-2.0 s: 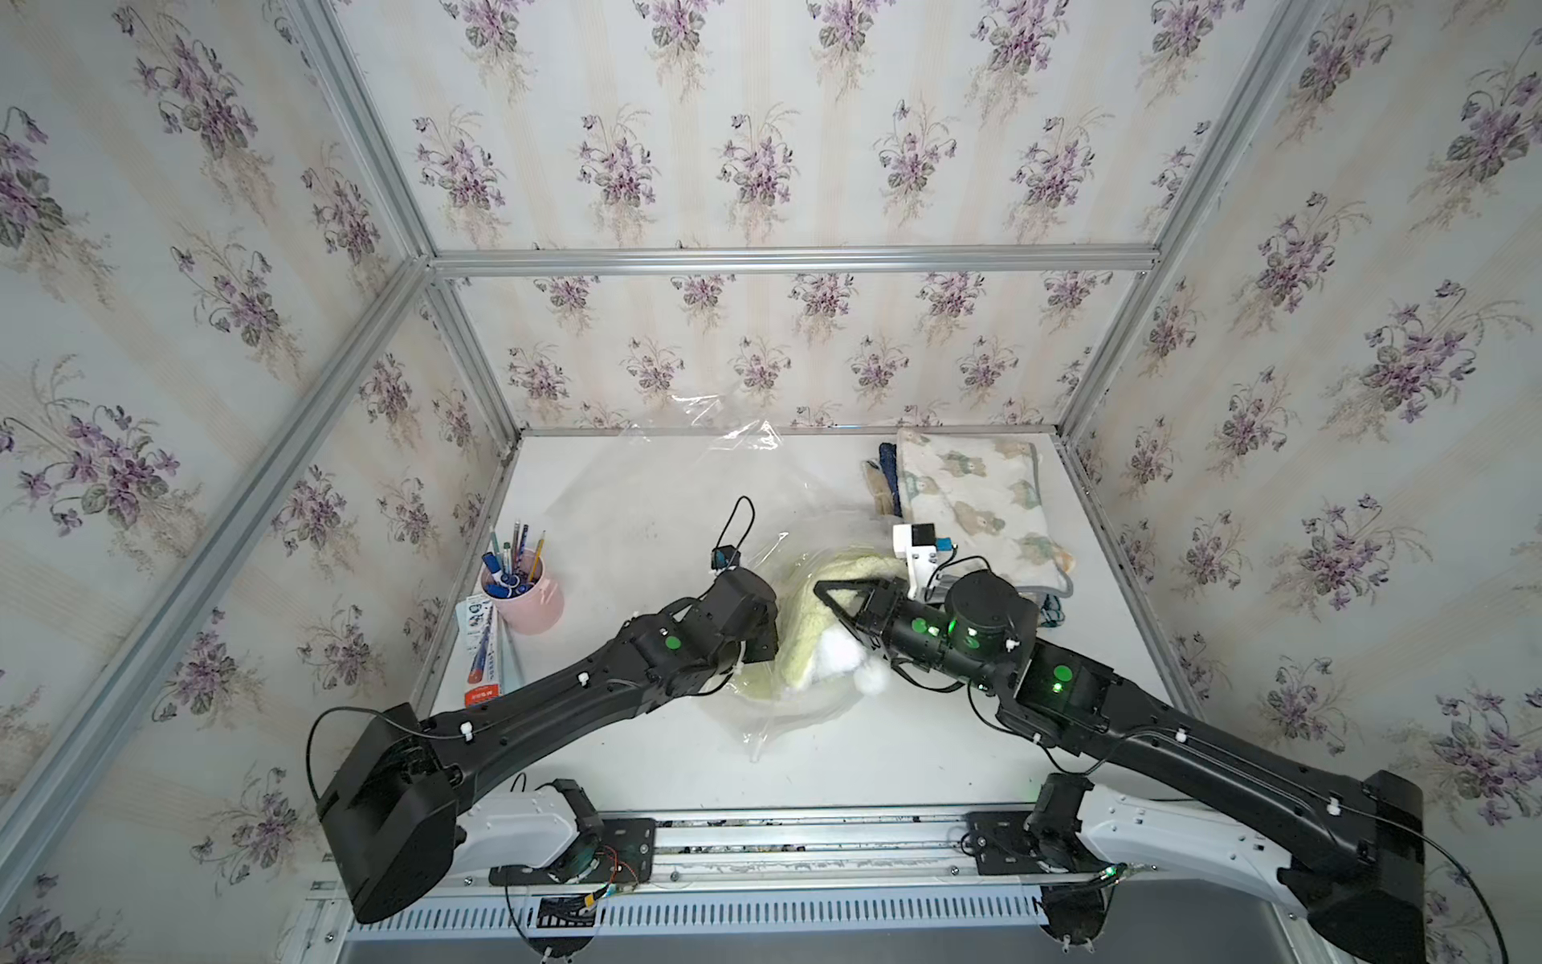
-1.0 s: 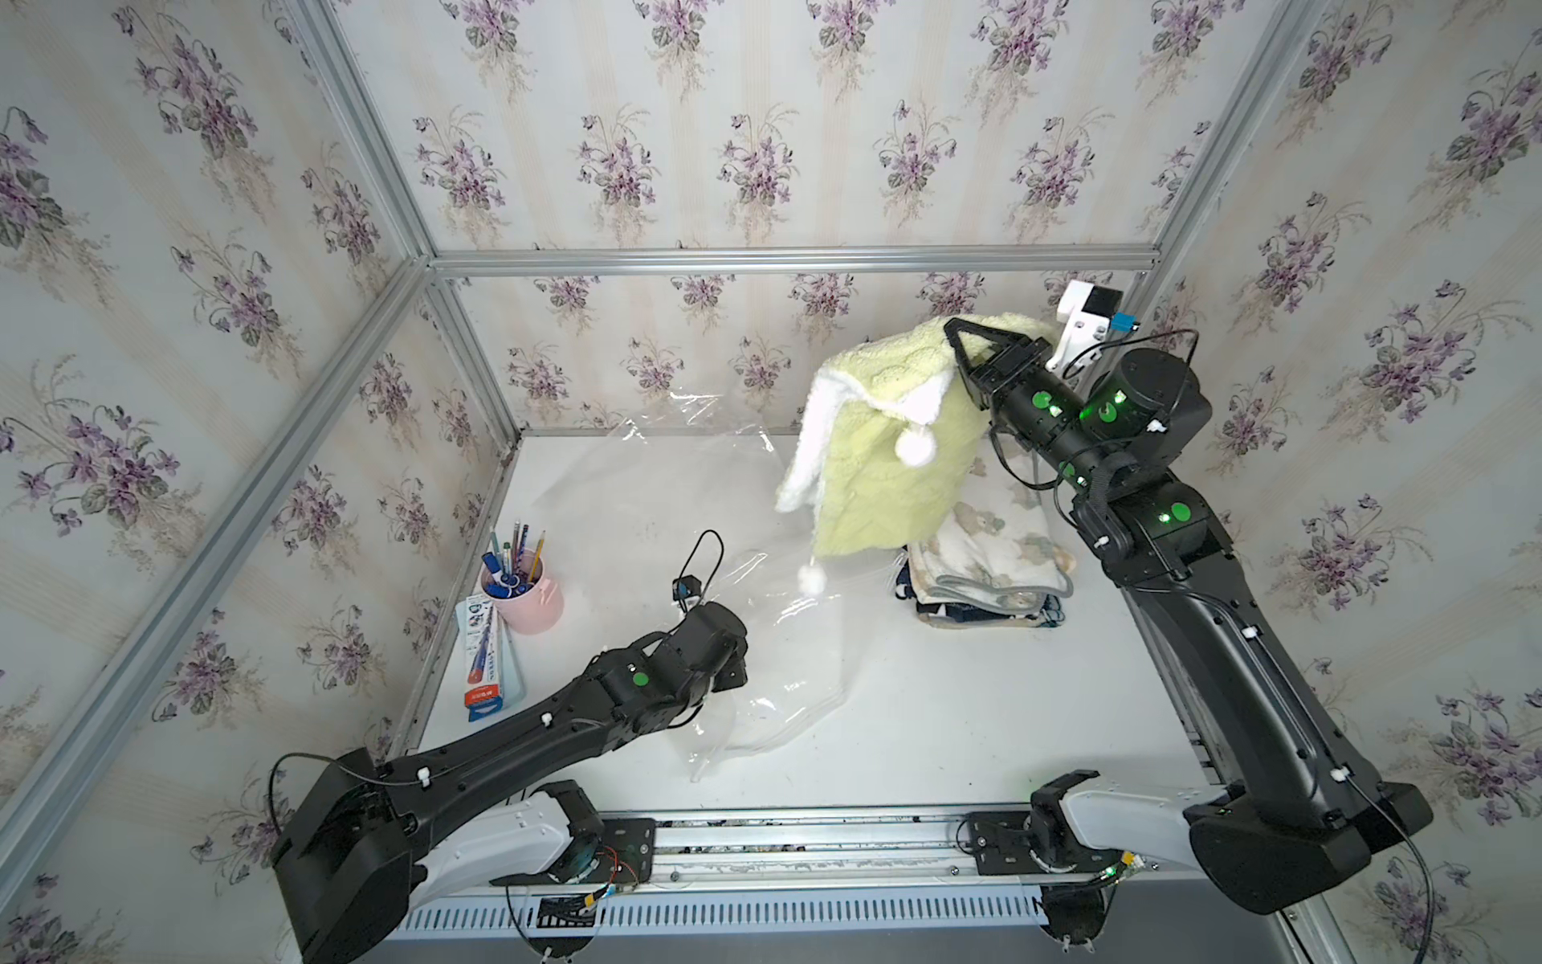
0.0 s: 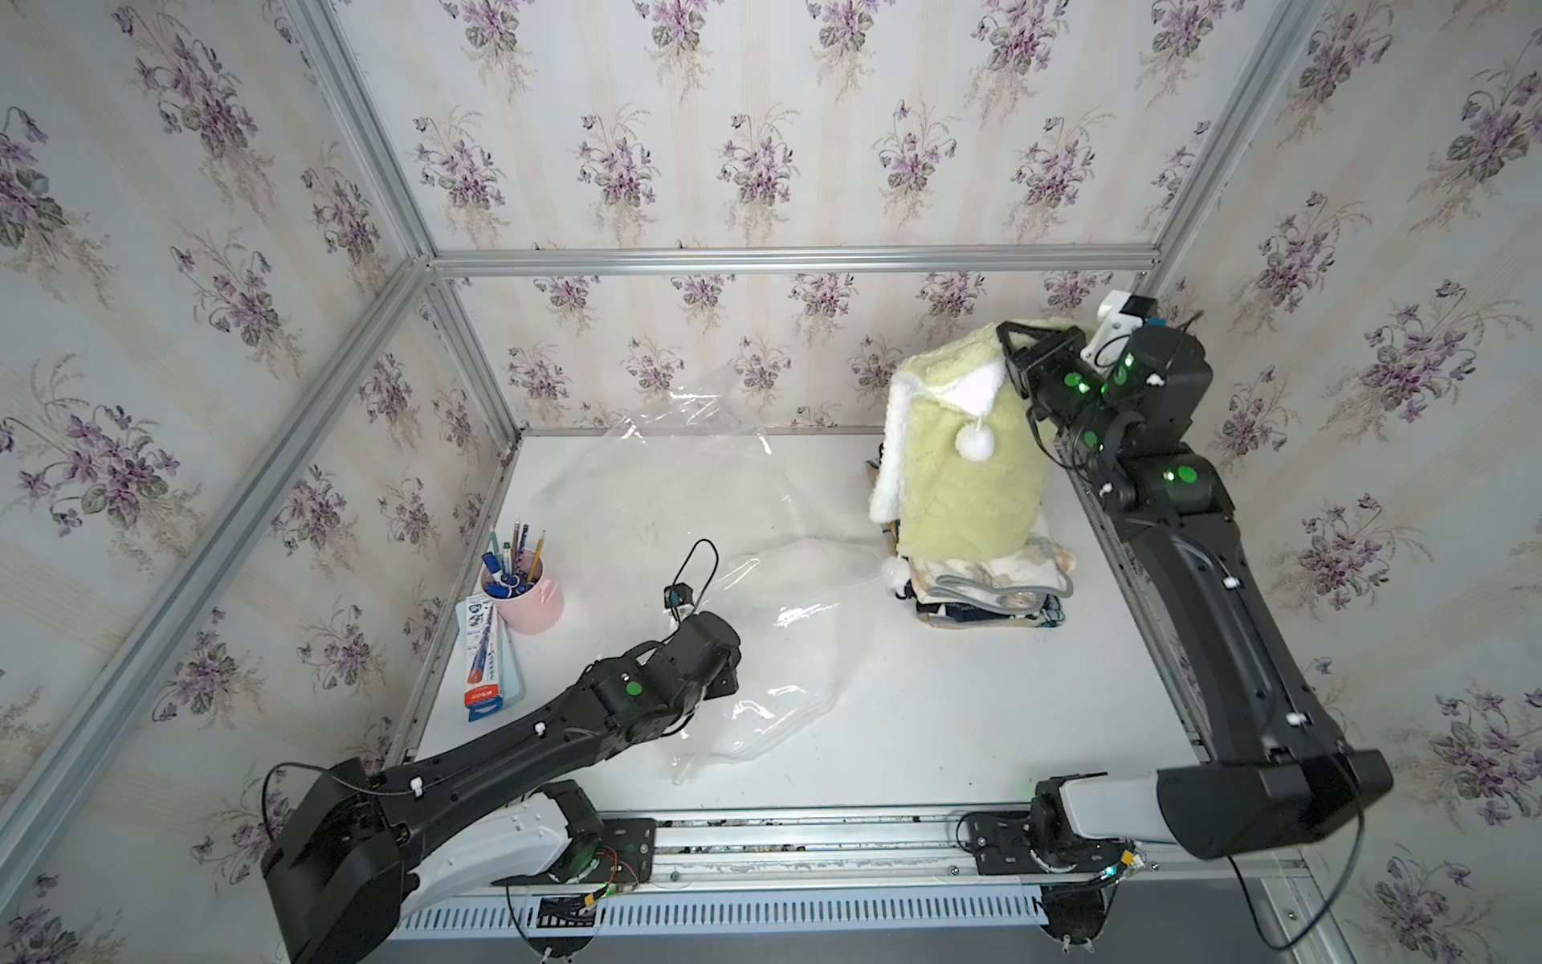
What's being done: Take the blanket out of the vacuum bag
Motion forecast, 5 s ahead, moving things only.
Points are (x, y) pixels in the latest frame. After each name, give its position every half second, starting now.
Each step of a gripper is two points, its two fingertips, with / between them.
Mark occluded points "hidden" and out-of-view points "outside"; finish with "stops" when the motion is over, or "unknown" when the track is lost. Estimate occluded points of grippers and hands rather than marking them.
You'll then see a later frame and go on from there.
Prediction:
yellow-green blanket with white trim: (966, 451) (969, 424) (965, 464) (966, 495) (967, 502) stops
robot's right gripper: (1005, 326)/(1005, 327) (985, 451)/(985, 452) (990, 483)/(991, 485) (1000, 542)/(1001, 545) (1009, 559)/(1029, 586) (966, 549)/(984, 558) (946, 558)/(983, 566) (945, 565)/(984, 572) (959, 553)/(961, 554) (920, 551)/(935, 556) (1001, 526)/(1032, 545)

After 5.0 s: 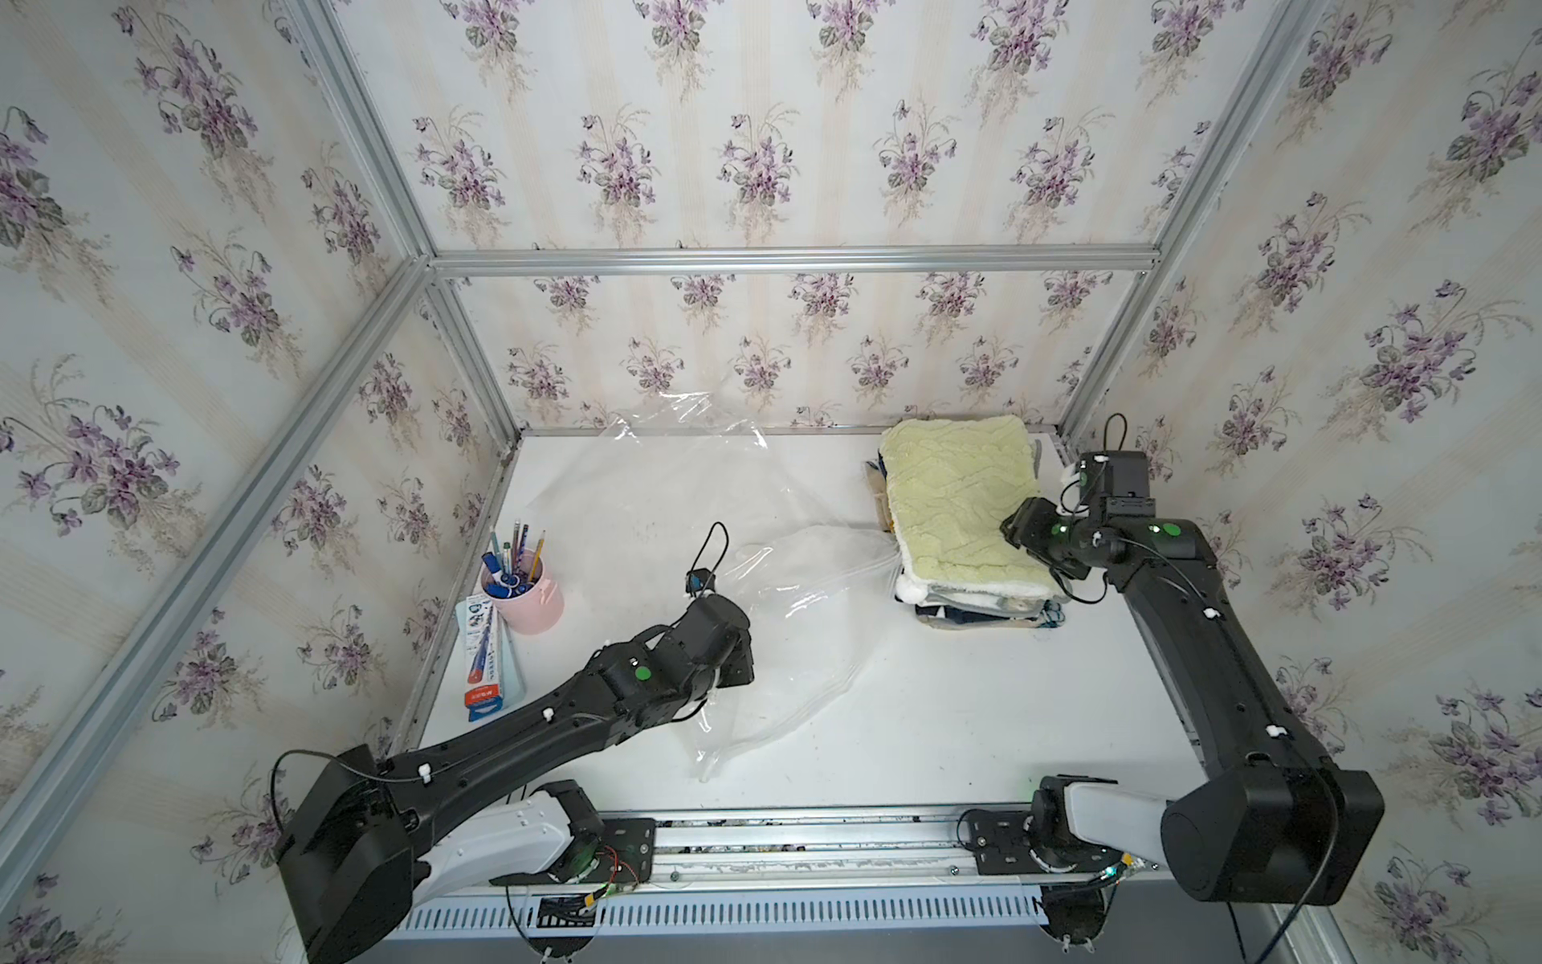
yellow-green blanket with white trim: (969, 509) (970, 507) (972, 505) (976, 509) (983, 521) (985, 523) (981, 523) (981, 523) (971, 520) (948, 503) (937, 497)
stack of folded patterned blankets: (973, 530) (973, 530) (973, 530) (973, 530) (973, 530) (973, 530) (973, 530) (973, 530) (966, 528) (943, 517) (932, 510)
robot's left gripper: (740, 648)/(741, 648) (720, 651)/(721, 651) (715, 651)/(717, 651) (718, 652)/(720, 651) (722, 654)/(723, 654) (699, 651)/(751, 648) (701, 638)/(702, 638) (656, 659)/(658, 658) (667, 656)/(667, 655) (673, 611)/(674, 611) (615, 608)/(677, 589)
robot's right gripper: (1001, 526)/(1032, 545) (1032, 556)/(1059, 578) (1034, 564)/(1039, 568) (1073, 542)/(1075, 544) (1060, 568)/(1078, 584) (1069, 525)/(1096, 550) (1017, 526)/(1023, 530) (1064, 534)/(1090, 561) (1023, 553)/(1043, 578) (992, 530)/(1010, 554) (998, 505)/(1019, 530)

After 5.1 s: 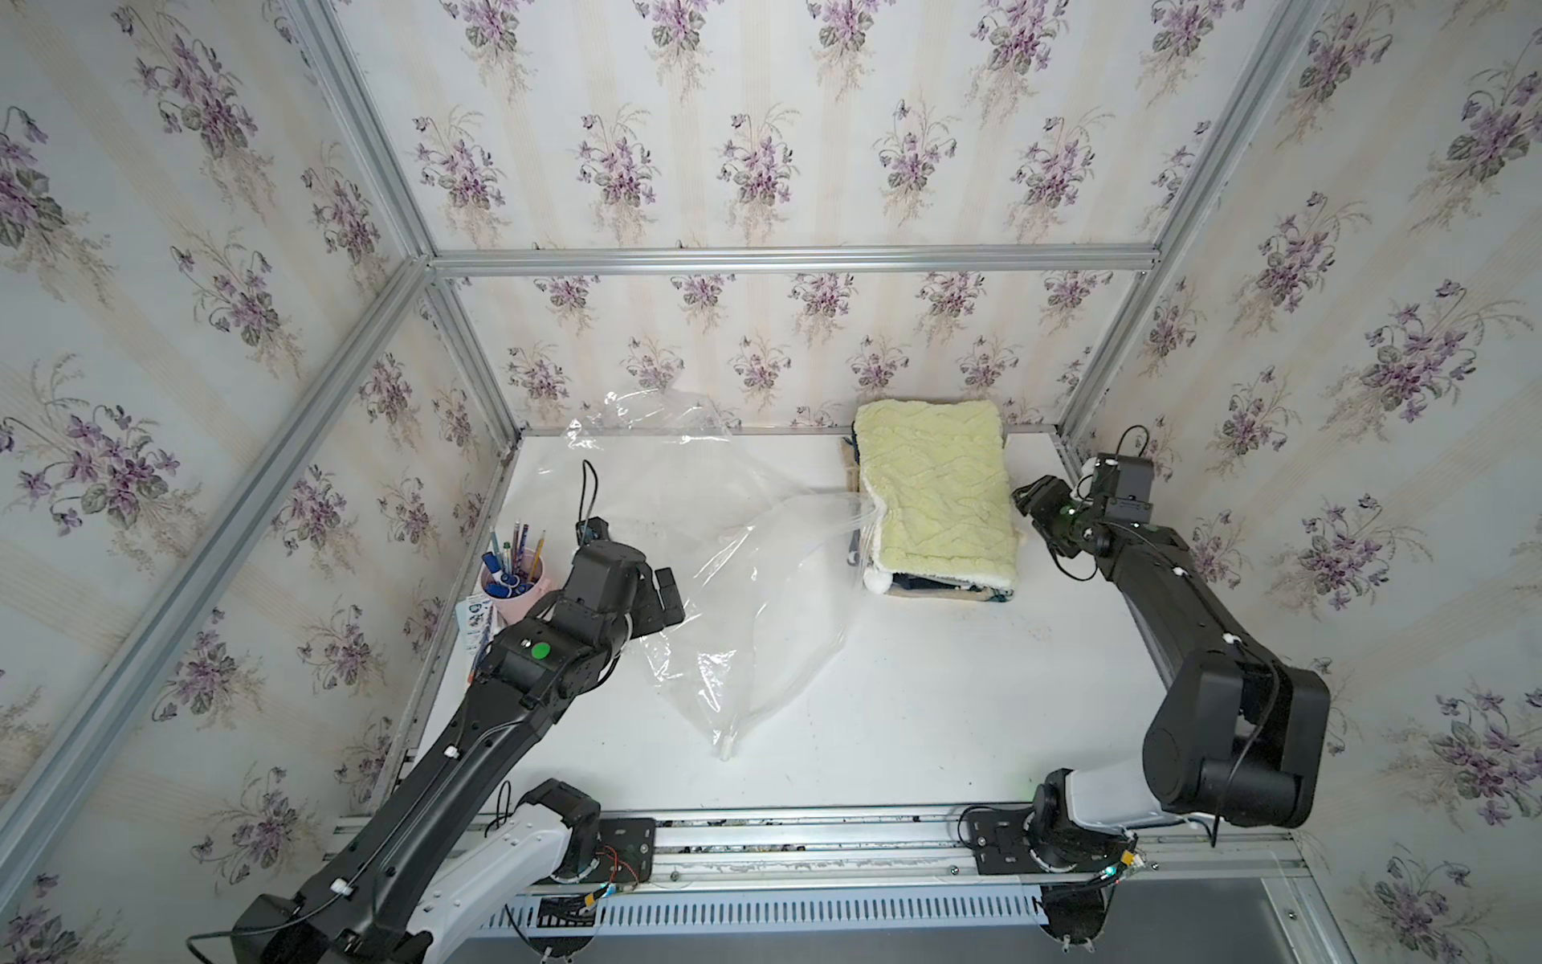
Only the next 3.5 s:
robot's left gripper: (607, 601)/(672, 583) (581, 557)/(654, 556) (575, 584)/(638, 584) (572, 570)/(632, 564) (584, 553)/(642, 551) stops
robot's right gripper: (1015, 493)/(1037, 518) (1043, 494)/(1092, 524) (1012, 555)/(1072, 564) (1006, 570)/(1064, 578) (1005, 566)/(1062, 575) (995, 570)/(1050, 578) (970, 544)/(1028, 546) (970, 544)/(1028, 547)

